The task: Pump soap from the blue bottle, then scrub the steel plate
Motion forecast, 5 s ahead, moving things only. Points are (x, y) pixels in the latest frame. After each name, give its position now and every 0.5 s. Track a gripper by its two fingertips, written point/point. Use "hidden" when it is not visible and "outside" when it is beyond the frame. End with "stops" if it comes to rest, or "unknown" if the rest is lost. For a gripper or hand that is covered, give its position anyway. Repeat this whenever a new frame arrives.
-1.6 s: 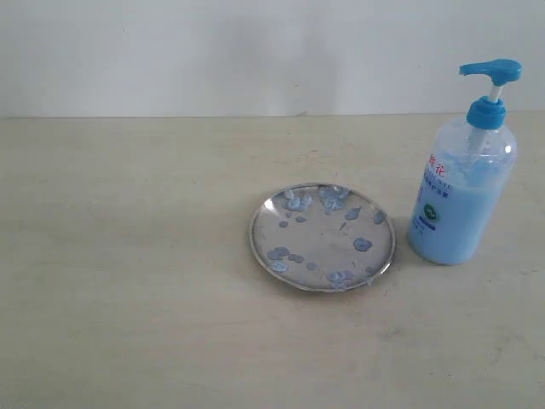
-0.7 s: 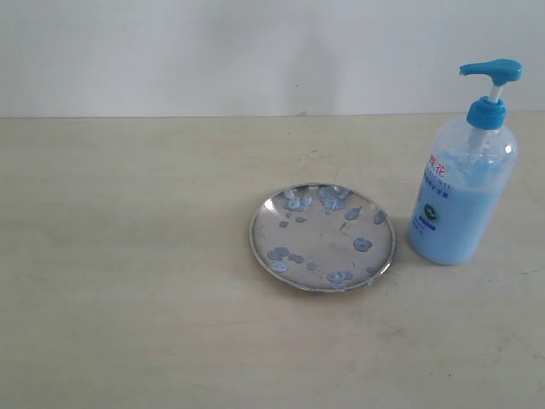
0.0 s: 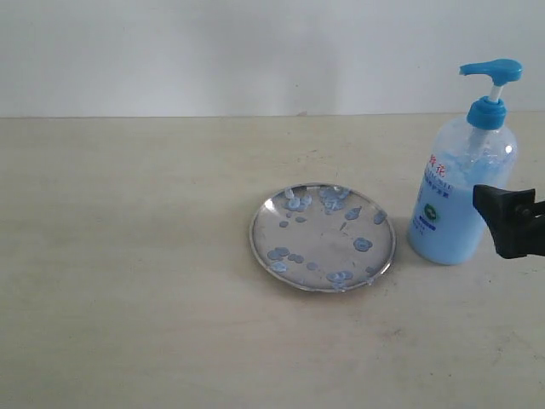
blue soap pump bottle: (463, 176) (463, 176) (463, 176) (459, 172) (453, 163) (445, 161) (442, 160) (441, 160) (438, 160) stops
robot's left gripper: outside outside outside outside outside outside outside outside (395, 31)/(399, 34) (438, 27)/(441, 30) (440, 68)/(443, 70)
robot's right gripper: (482, 191)/outside (479, 217)/outside (436, 180)/(523, 150) (407, 169)/(480, 151) (419, 167)/(475, 152) (407, 173)/(458, 144) (407, 173)/(458, 144) (406, 173)/(457, 145) (403, 177)/(453, 146) (398, 179)/(446, 147) (398, 179)/(446, 147)

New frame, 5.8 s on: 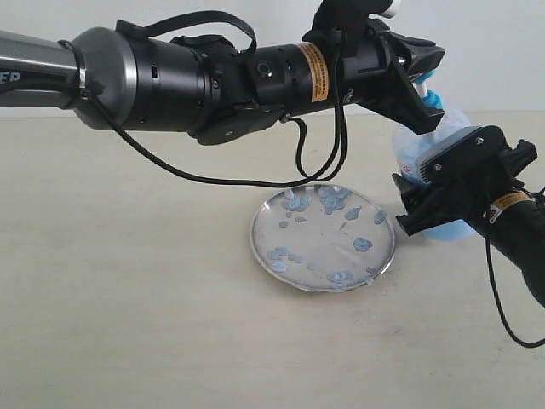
blue soap pump bottle: (437, 160) (441, 160) (443, 160) (441, 159) (446, 160) (450, 162) (449, 164) stops
robot's left gripper: (437, 58)/(440, 61) (443, 73)/(447, 75) (452, 83)/(456, 85) (432, 157)/(434, 159) (467, 45)/(470, 47) outside outside outside outside outside outside
robot's right gripper: (399, 179)/(447, 147) (403, 178)/(452, 147) (405, 178)/(454, 148) (404, 179)/(454, 150) (404, 175)/(456, 153) (408, 174)/(461, 162) (395, 195)/(464, 177) (531, 141)/outside outside outside outside

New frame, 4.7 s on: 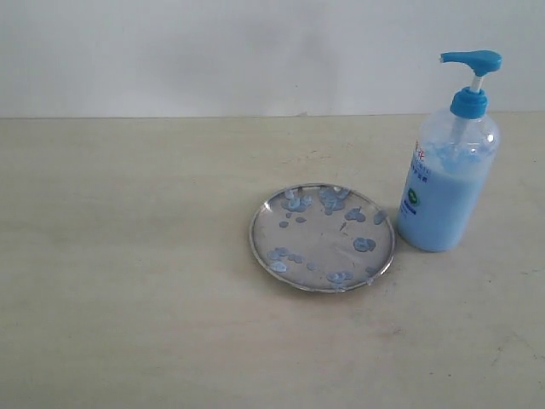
robot's left gripper: outside (35, 226)/(38, 227) (382, 190)/(385, 190) (300, 274)/(303, 275) (302, 253)/(304, 255) (372, 201)/(374, 203) (353, 217)/(354, 218) (345, 154)/(347, 155) (344, 174)/(346, 176) (354, 230)/(356, 232) (360, 63)/(363, 65)

